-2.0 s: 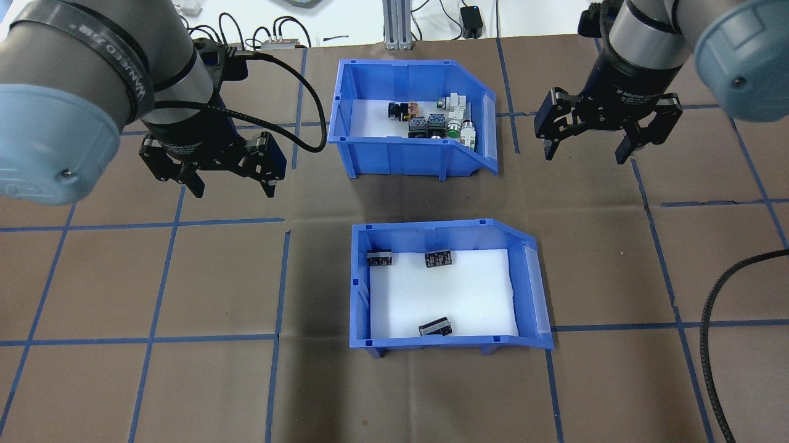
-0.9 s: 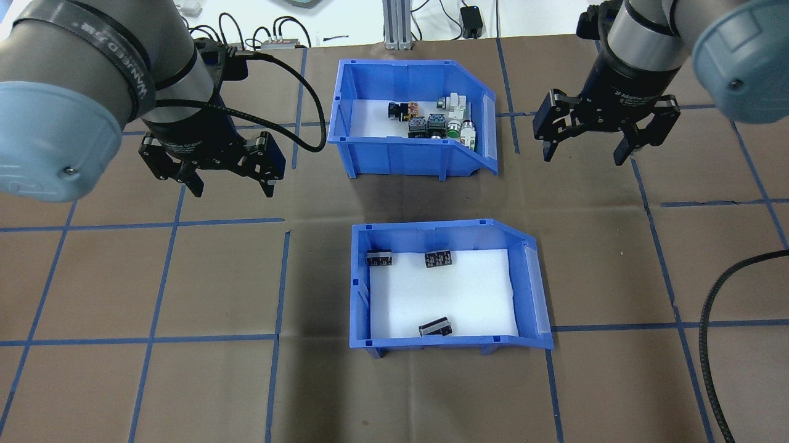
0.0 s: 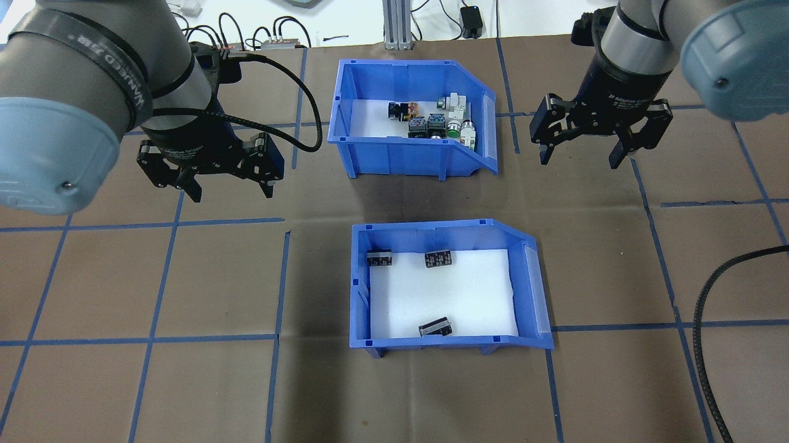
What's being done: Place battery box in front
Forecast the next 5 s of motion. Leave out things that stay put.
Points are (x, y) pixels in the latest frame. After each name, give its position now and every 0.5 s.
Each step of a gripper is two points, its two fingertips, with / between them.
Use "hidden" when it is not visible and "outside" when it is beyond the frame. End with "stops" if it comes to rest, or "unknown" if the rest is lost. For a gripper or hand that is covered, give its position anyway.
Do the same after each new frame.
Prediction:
left gripper: (197, 202)/(270, 197) (198, 217)/(271, 192) (231, 270)/(286, 220) (274, 318)/(311, 256) (342, 359)/(357, 291) (398, 373)/(397, 306) (416, 371)/(413, 306) (425, 374)/(420, 311) (428, 367)/(424, 320) (428, 355)/(425, 333) (432, 344)/(429, 328)
right gripper: (544, 164)/(614, 167) (546, 161)/(615, 164) (545, 144)/(607, 133) (539, 133)/(589, 110) (483, 126)/(510, 87) (403, 137)/(413, 87) (391, 160)/(398, 109) (391, 167)/(397, 117) (394, 161)/(398, 125) (398, 153)/(399, 134) (401, 144)/(402, 129)

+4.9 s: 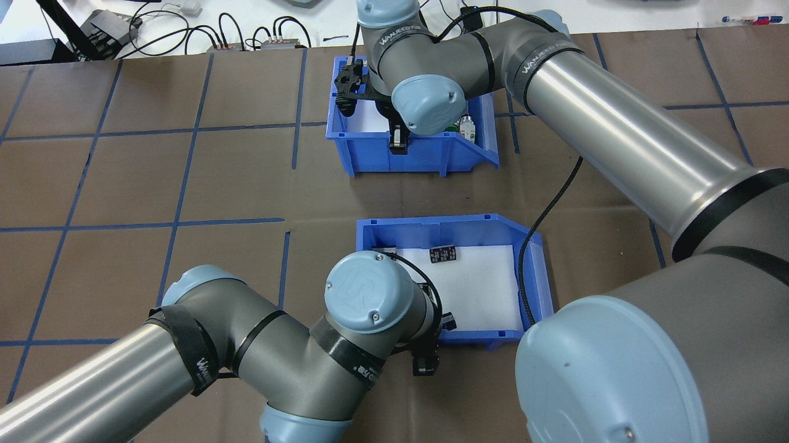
blue bin with black batteries: (451, 281) (449, 274) (426, 252) (370, 232) (330, 199) (328, 153) (364, 122) (383, 111) (417, 129) stops
blue bin with push-button switches: (412, 116) (434, 97) (518, 58) (588, 75) (640, 108) (662, 140) (662, 145) (661, 148) (660, 154) (656, 167) (644, 193)
left gripper: (432, 345)/(429, 329) (427, 338)/(425, 322) (397, 316)/(398, 300) (335, 293)/(338, 277) (293, 255)/(296, 239) (297, 203)/(297, 188) (339, 166)/(337, 151) (360, 153)/(357, 138) (393, 161)/(391, 144) (376, 160)/(379, 128) (336, 163)/(357, 120)
right gripper: (399, 148)/(401, 133) (423, 129)/(424, 114) (521, 88)/(519, 74) (600, 108)/(598, 93) (667, 146)/(664, 131) (700, 182)/(697, 167) (700, 188)/(696, 173) (698, 190)/(694, 175) (695, 195)/(692, 180) (689, 211)/(686, 196) (675, 241)/(673, 226)

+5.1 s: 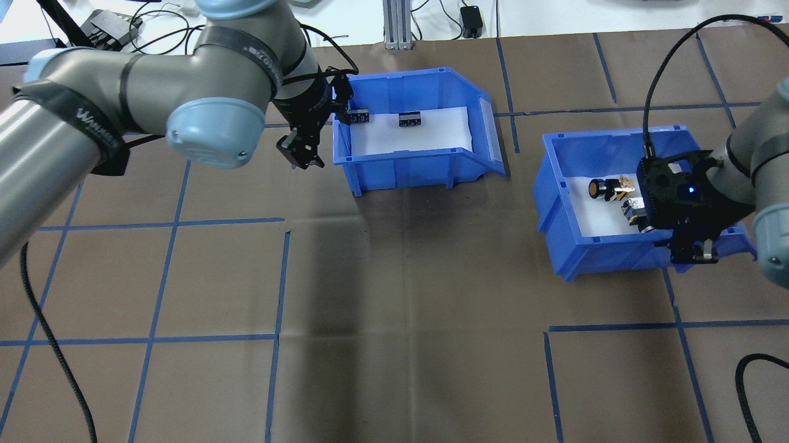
blue bin with push-button switches: (640, 202) (592, 221) (554, 235) (512, 249) (485, 256) (465, 262) (455, 266) stops
left gripper: (320, 165)/(349, 119) (235, 173)/(292, 143) (208, 165)/(273, 154) (187, 177)/(256, 174) (179, 195)/(249, 192) (170, 197)/(240, 193) (164, 196)/(234, 193) (160, 193)/(231, 189) (160, 187)/(231, 183) stops
right gripper: (671, 251)/(668, 236) (623, 273)/(620, 258) (580, 291)/(577, 277) (528, 312)/(526, 297) (490, 321)/(489, 306) (466, 326)/(464, 312) (457, 329)/(456, 313) (466, 322)/(470, 293) (486, 303)/(501, 254) (519, 248)/(557, 197) (539, 177)/(601, 149)

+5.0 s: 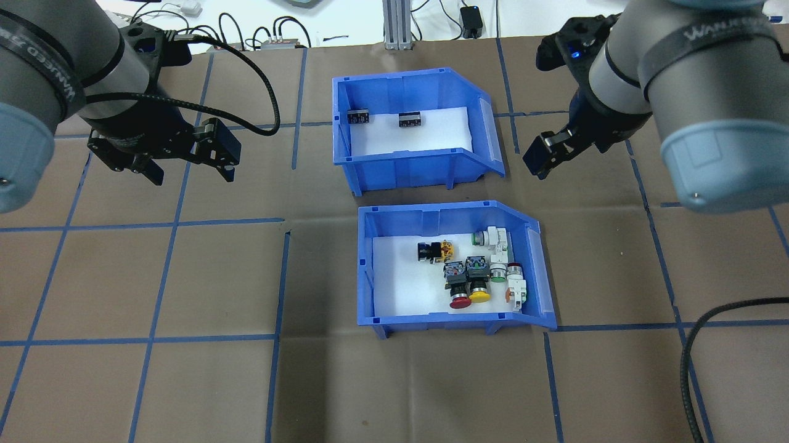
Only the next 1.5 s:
right gripper: (539, 177)/(600, 149) (549, 154)/(616, 149) (558, 155)/(629, 154) (559, 158)/(630, 158)

